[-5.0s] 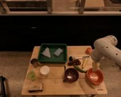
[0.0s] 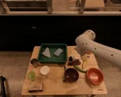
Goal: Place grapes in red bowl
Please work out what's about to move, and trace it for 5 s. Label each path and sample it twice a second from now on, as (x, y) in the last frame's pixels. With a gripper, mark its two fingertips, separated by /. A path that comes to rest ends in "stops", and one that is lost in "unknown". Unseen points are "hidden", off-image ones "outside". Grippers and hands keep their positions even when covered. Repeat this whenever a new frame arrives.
robot's right gripper: (83, 60)/(75, 49) (82, 59)/(74, 48) (83, 58)/(74, 48) stops

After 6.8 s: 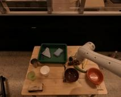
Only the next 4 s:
bunch of dark grapes: (74, 62) (74, 62) (74, 62) (74, 62) (74, 62) (74, 62) (76, 63) (77, 64) (77, 63)
robot's right gripper: (82, 64)/(71, 56) (80, 65)/(70, 58) (80, 66)/(69, 60) (79, 66)/(68, 61) (79, 66)/(69, 60) (80, 67)/(69, 61) (77, 66)/(72, 63) (75, 64)/(75, 63) (76, 61)/(75, 61)

